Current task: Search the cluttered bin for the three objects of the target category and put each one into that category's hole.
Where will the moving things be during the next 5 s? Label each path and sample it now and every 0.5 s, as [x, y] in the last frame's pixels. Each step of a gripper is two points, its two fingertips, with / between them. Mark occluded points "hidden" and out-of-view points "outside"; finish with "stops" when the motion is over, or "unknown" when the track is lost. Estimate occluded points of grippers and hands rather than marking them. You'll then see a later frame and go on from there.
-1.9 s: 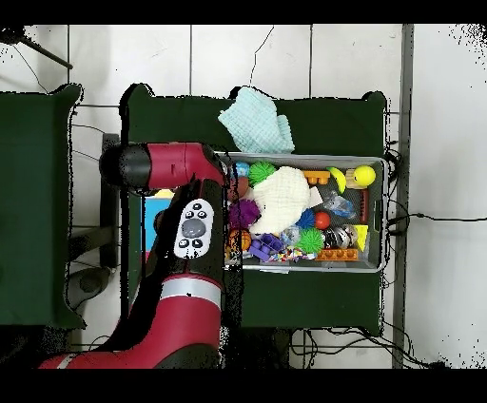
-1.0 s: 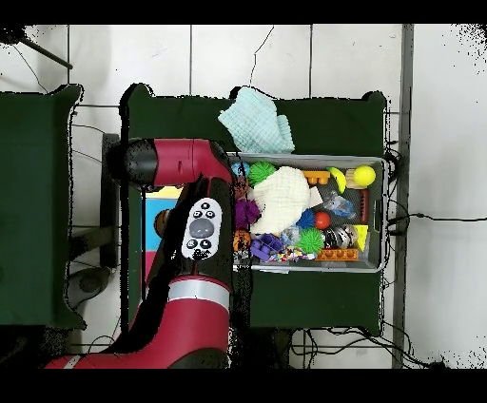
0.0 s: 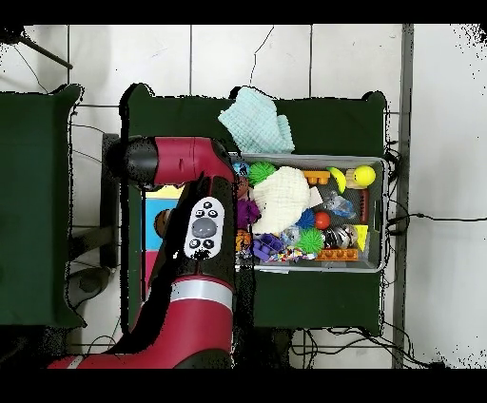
gripper: [182, 168]/[182, 168] [182, 168]/[182, 168] [181, 168]/[181, 168] [183, 163]/[183, 163] [197, 151]/[197, 151] [220, 139]/[220, 139] [242, 125]/[242, 125] [237, 122]/[237, 122] [228, 121]/[228, 121] stops

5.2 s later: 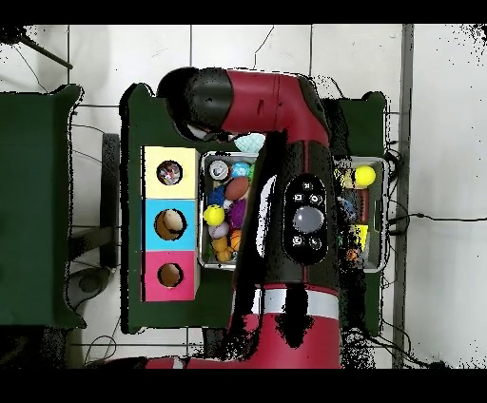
gripper: [227, 121]/[227, 121] [232, 123]/[232, 123] [239, 124]/[239, 124] [239, 125]/[239, 125] [248, 128]/[248, 128] [267, 132]/[267, 132] [269, 139]/[269, 139] [259, 145]/[259, 145] [261, 147]/[261, 147] [274, 152]/[274, 152] [284, 157]/[284, 157]

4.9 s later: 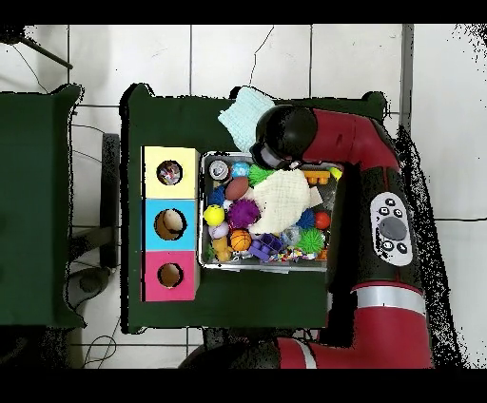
cream white cloth: [281, 200] [281, 200] [281, 200] [281, 200] [281, 200] [281, 200] [277, 201] [273, 198] [273, 195] stops
gripper: [282, 155]/[282, 155] [283, 158]/[283, 158] [283, 163]/[294, 174] [290, 174]/[300, 185] [299, 187]/[309, 198] [286, 194]/[297, 204] [270, 197]/[281, 206] [261, 192]/[272, 200] [261, 187]/[271, 194] [265, 188]/[266, 188] [263, 187]/[263, 187]

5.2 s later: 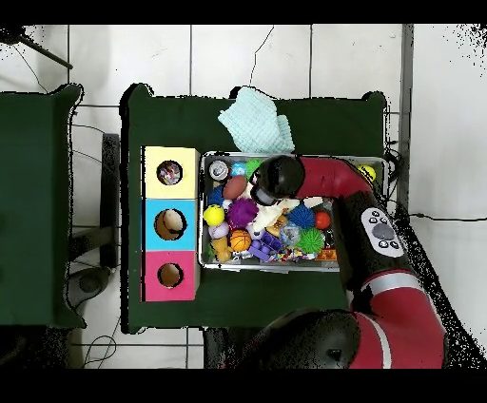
cream white cloth: [272, 194] [272, 188] [274, 169] [278, 158] [273, 160] [271, 164] [273, 170] [275, 182] [273, 191] [276, 195] [287, 197]
gripper: [263, 186]/[263, 187] [268, 178]/[268, 178] [277, 167]/[277, 167] [286, 160]/[287, 160] [281, 167]/[281, 167] [280, 169]/[280, 169] [283, 174]/[284, 174] [282, 188]/[282, 189] [275, 195]/[275, 195] [279, 200]/[280, 200] [289, 198]/[289, 198]

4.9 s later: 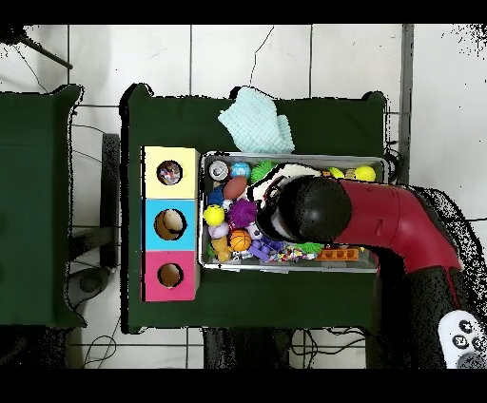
cream white cloth: [285, 197] [289, 196] [291, 196] [300, 199] [314, 203] [329, 199] [337, 189] [340, 189] [346, 199] [355, 205] [350, 206]
gripper: [287, 198]/[287, 198] [289, 197]/[289, 197] [290, 196]/[290, 196] [300, 201]/[300, 201] [313, 203]/[313, 203] [326, 198]/[326, 199] [333, 186]/[334, 187] [339, 189]/[339, 189] [347, 200]/[347, 200] [351, 205]/[351, 205] [344, 205]/[344, 205]

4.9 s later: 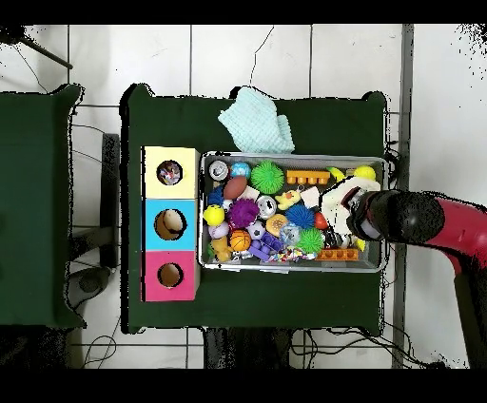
cream white cloth: [352, 206] [338, 208] [332, 209] [332, 209] [335, 204] [340, 196] [350, 187] [354, 188] [347, 192] [343, 196] [339, 201]
gripper: [345, 205]/[345, 205] [329, 208]/[329, 208] [324, 209]/[324, 209] [322, 209]/[323, 210] [325, 204]/[326, 204] [336, 193]/[337, 193] [346, 183]/[347, 183] [350, 187]/[350, 188] [345, 191]/[345, 192] [342, 195]/[342, 195] [337, 200]/[337, 200]

